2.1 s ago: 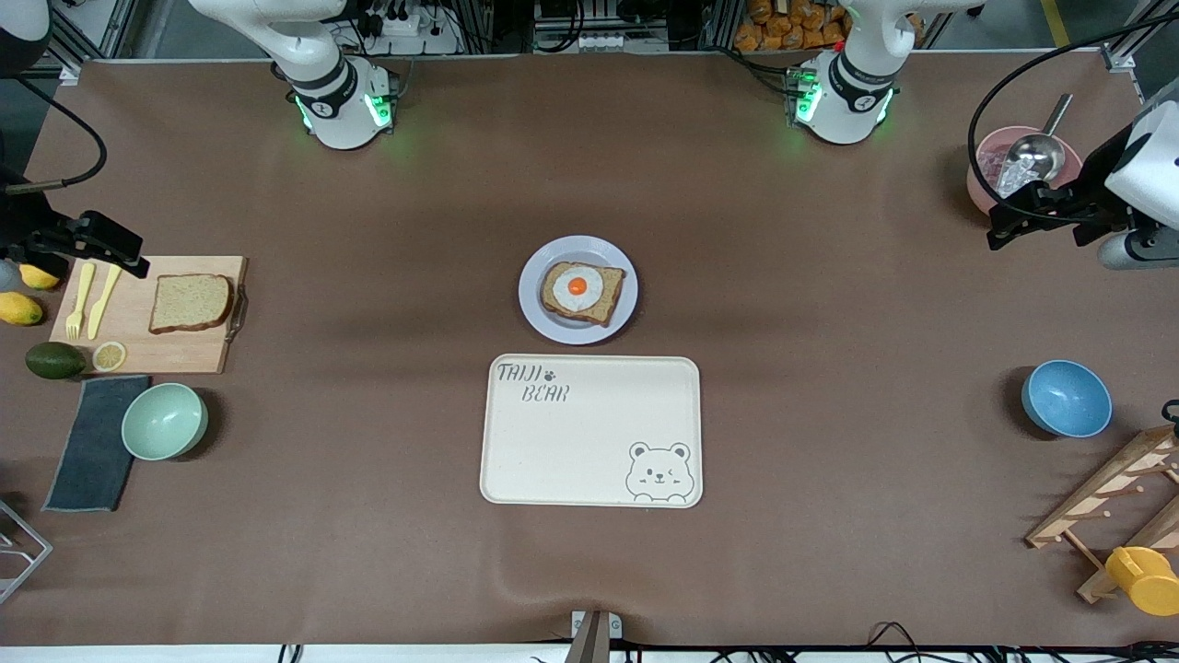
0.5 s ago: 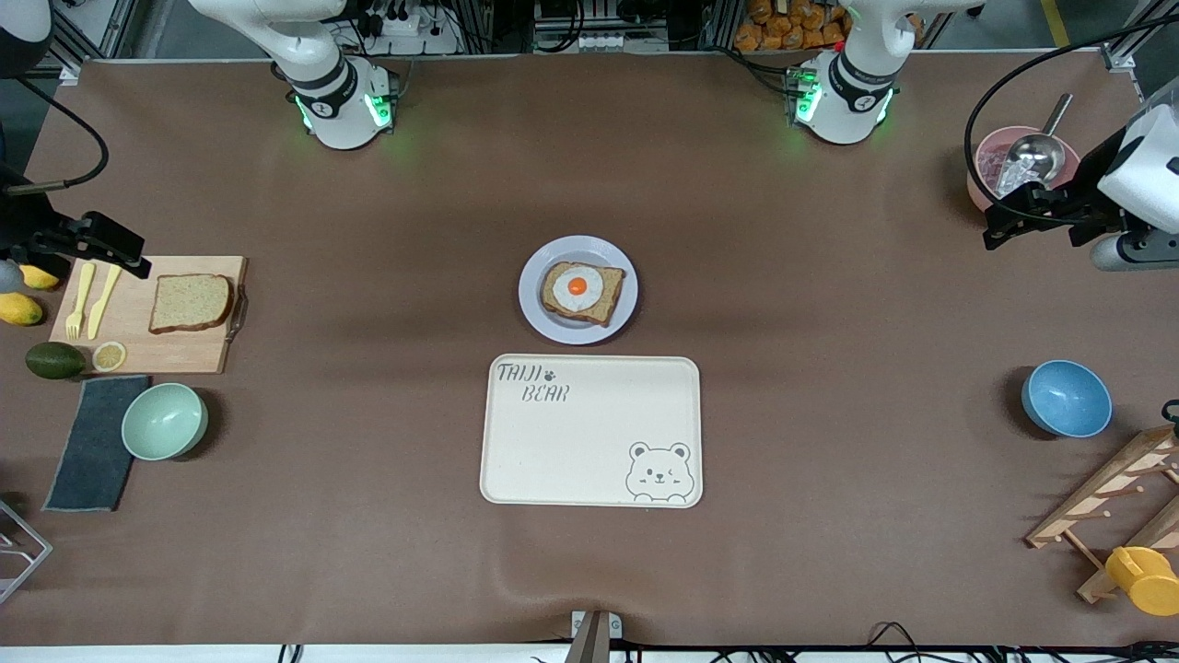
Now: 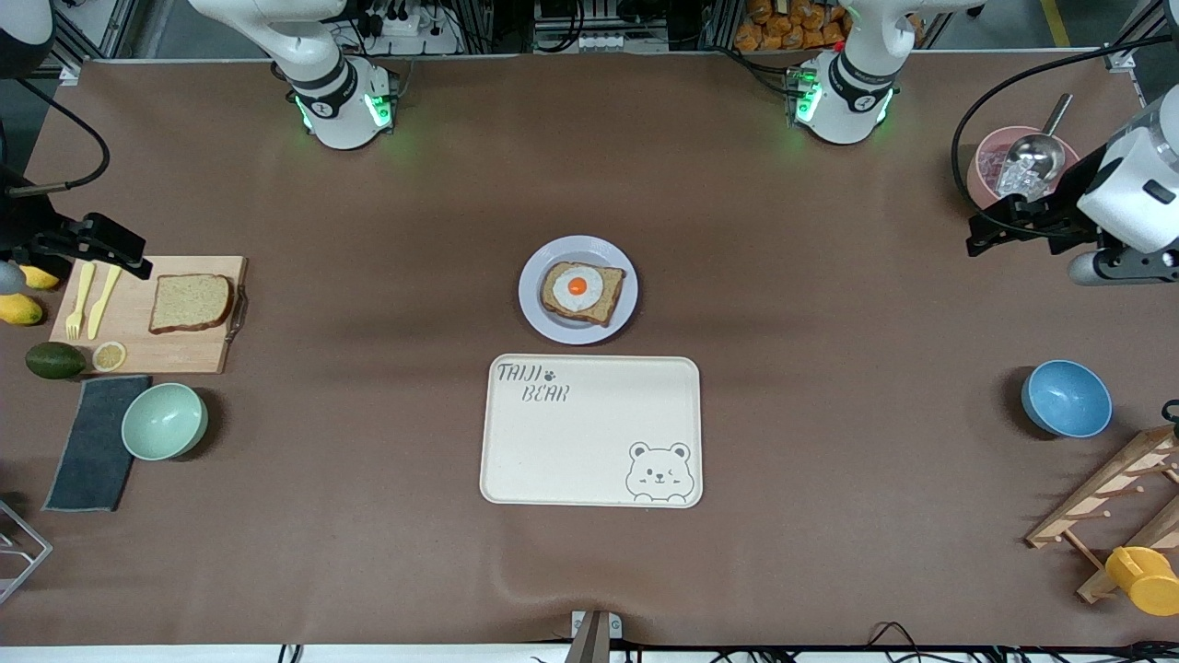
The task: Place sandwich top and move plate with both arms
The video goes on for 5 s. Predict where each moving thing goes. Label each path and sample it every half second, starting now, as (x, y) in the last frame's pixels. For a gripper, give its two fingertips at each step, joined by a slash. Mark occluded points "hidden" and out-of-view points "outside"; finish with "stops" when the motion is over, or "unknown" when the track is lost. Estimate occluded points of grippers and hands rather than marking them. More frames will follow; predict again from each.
robot's left gripper: (971, 250)/(1046, 248) (914, 266)/(977, 266) (840, 276)/(893, 278) (772, 280)/(817, 285) (703, 284)/(739, 291) (664, 294)/(696, 298) (662, 297)/(692, 299) (648, 293)/(675, 296) (640, 293)/(664, 296) (625, 296)/(647, 298) (629, 302)/(650, 304)
robot's right gripper: (71, 272)/(145, 272) (71, 272)/(145, 272) (52, 289)/(115, 286) (64, 308)/(117, 301) (96, 297)/(140, 295) (103, 304)/(140, 302) (122, 313)/(153, 310) (128, 314)/(156, 310) (139, 313)/(162, 309) (157, 313)/(163, 312) (153, 319)/(158, 318)

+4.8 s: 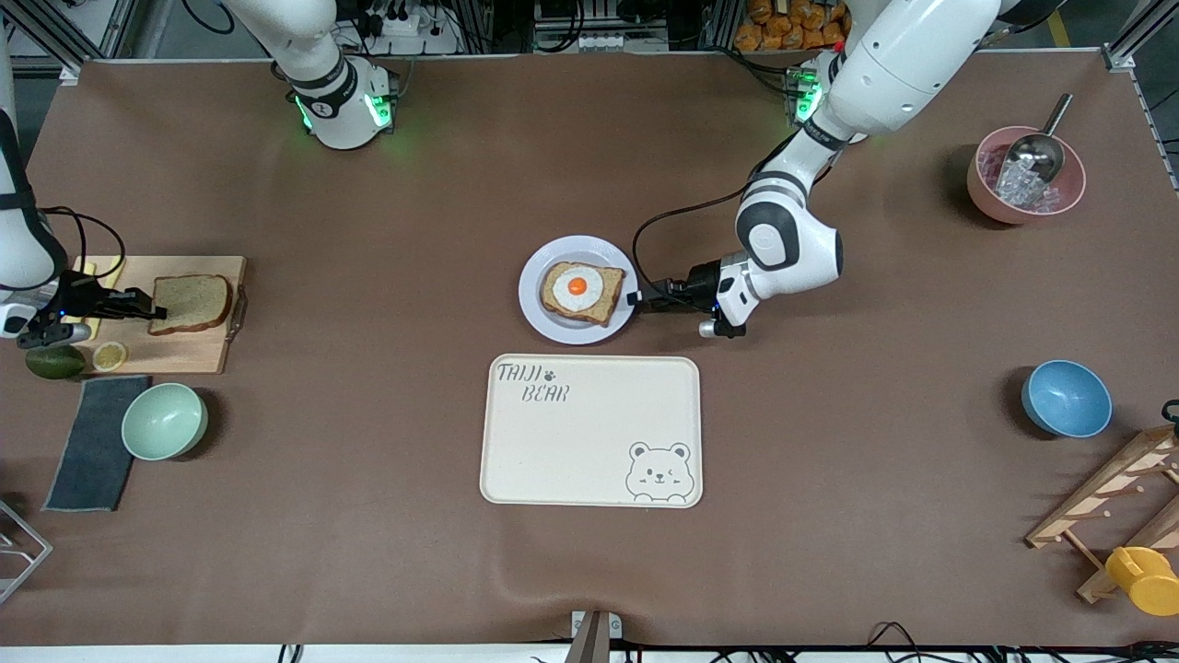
plain bread slice: (190, 304) (191, 312) (193, 320) (251, 333) (332, 326) (413, 325) (485, 320) (538, 297) (575, 281) stops
robot's left gripper: (628, 301)/(649, 303) (637, 313)/(657, 314) (643, 320)/(659, 321) stops
robot's right gripper: (156, 315)/(162, 313) (153, 321)/(156, 320) (153, 329)/(155, 329) (209, 348)/(211, 347) (302, 344)/(304, 343) (381, 347)/(384, 345) (465, 336)/(468, 336) (521, 304)/(524, 304) (544, 286)/(547, 285) (545, 283)/(552, 282) (536, 284)/(559, 281)

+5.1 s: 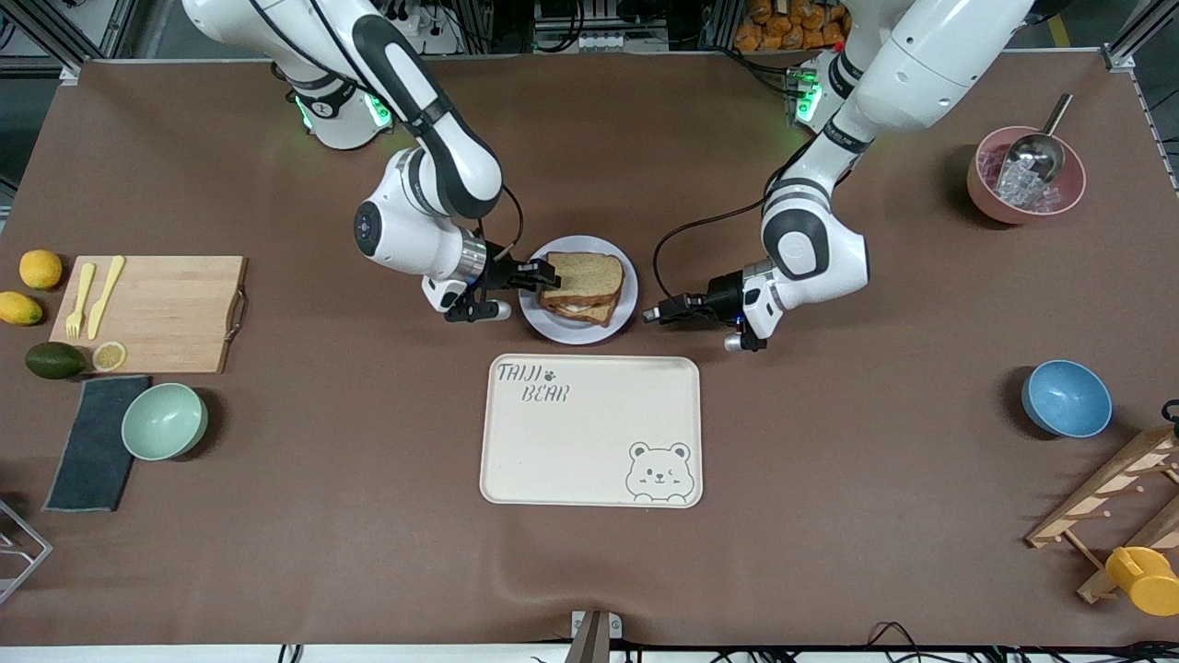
plain bread slice: (584, 278) (582, 278) (582, 278) (582, 278) (582, 278) (581, 278) (579, 279) (573, 280) (562, 280) (554, 287) (550, 299)
round white plate: (578, 289) (578, 289) (578, 289) (578, 289) (578, 289) (578, 290) (576, 291) (570, 290) (562, 289) (555, 297) (551, 310)
bread slice with fried egg: (582, 293) (582, 293) (582, 293) (582, 293) (582, 293) (582, 293) (581, 294) (575, 294) (566, 293) (559, 300) (554, 314)
robot's left gripper: (643, 319)/(658, 320) (640, 312)/(654, 313) (633, 300)/(647, 303) (633, 296)/(646, 301) (629, 294)/(640, 299) (627, 294)/(637, 299) (623, 292)/(628, 295) (618, 291)/(619, 292) (608, 286)/(608, 287) (595, 283)/(596, 284) (593, 288)/(594, 289)
robot's right gripper: (535, 285)/(558, 282) (517, 300)/(539, 297) (430, 328)/(456, 327) (260, 350)/(307, 353) (111, 340)/(173, 332) outside/(74, 237) outside/(70, 229) (7, 260)/(93, 247) (12, 260)/(97, 247) stops

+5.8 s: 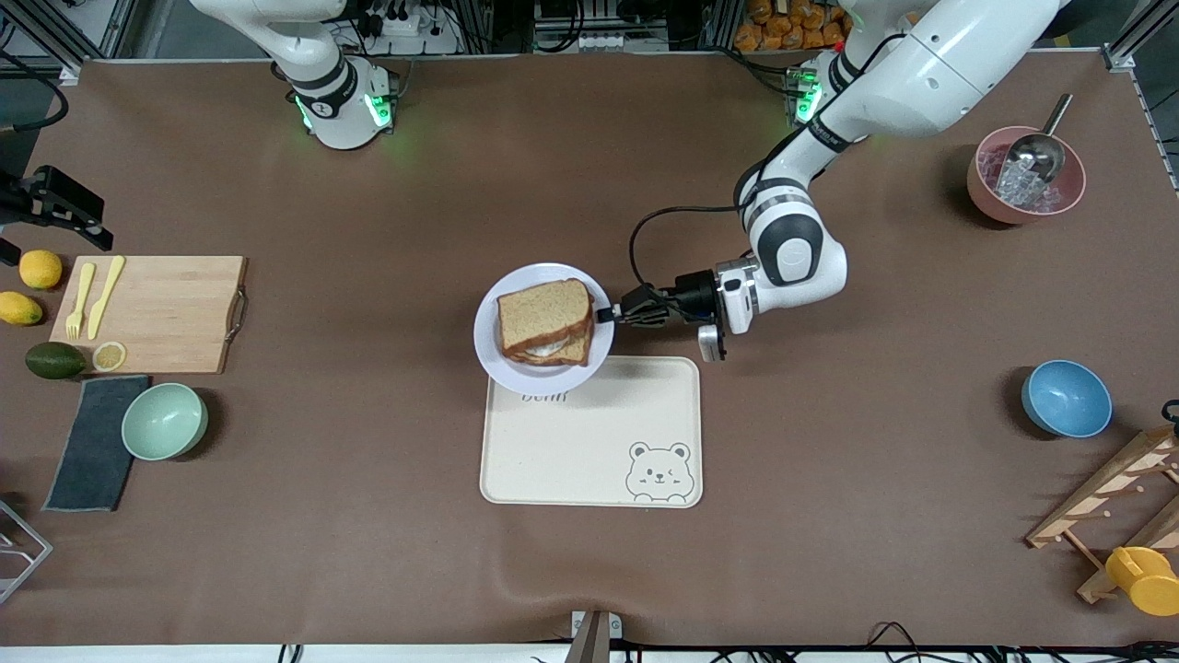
plain bread slice: (543, 317) (567, 373) (590, 410) (600, 418) stops
round white plate: (543, 330) (569, 385) (594, 421) (603, 429) stops
bread slice with fried egg: (547, 333) (575, 386) (600, 420) (609, 427) stops
robot's left gripper: (599, 319)/(600, 320) (624, 372)/(624, 372) (647, 405)/(648, 406) (651, 411)/(652, 411) (654, 410)/(655, 410) (654, 410)/(663, 416) (667, 412)/(682, 417) (683, 412)/(711, 414) (750, 403)/(790, 408) (860, 355)/(918, 364) (944, 282)/(1016, 286)
robot's right gripper: (21, 258)/(107, 244) (22, 258)/(107, 244) (24, 259)/(109, 245) (25, 260)/(110, 246) (27, 260)/(111, 246) (29, 261)/(113, 247) (31, 261)/(115, 248) (32, 262)/(115, 248) (39, 260)/(121, 250) (60, 254)/(140, 251) (60, 253)/(139, 249)

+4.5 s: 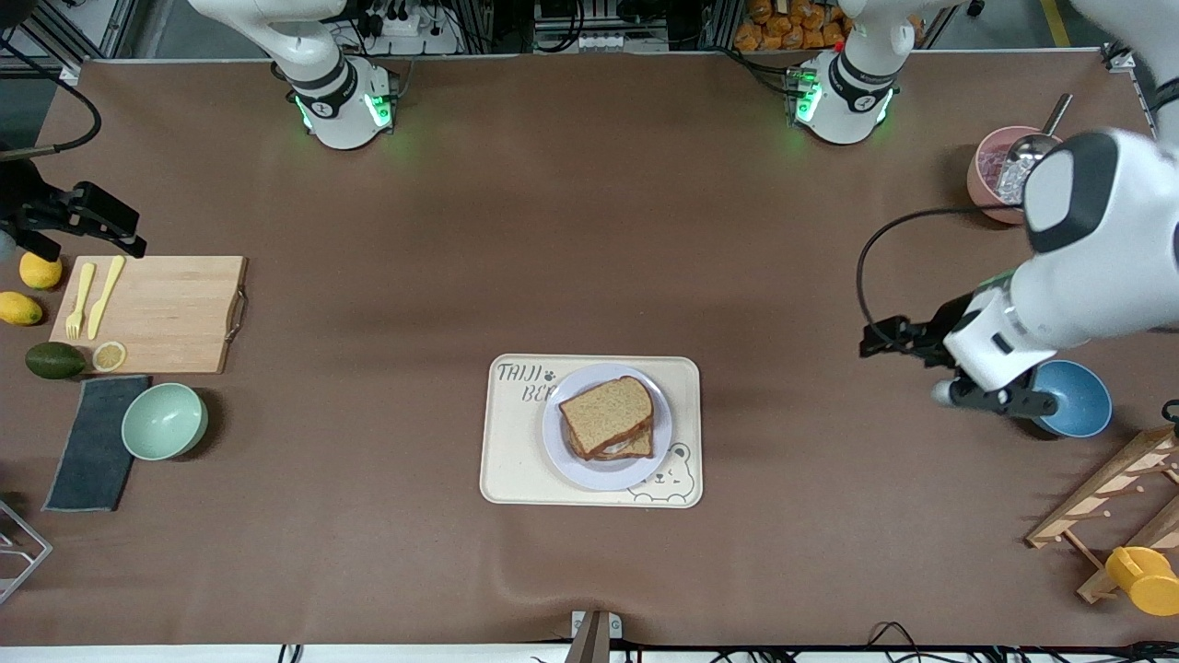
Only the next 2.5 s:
robot's left gripper: (864, 351)/(923, 360) (947, 279)/(1019, 283) (987, 246)/(1063, 246) (1005, 225)/(1086, 222) (1004, 235)/(1082, 230) (1006, 235)/(1085, 231)

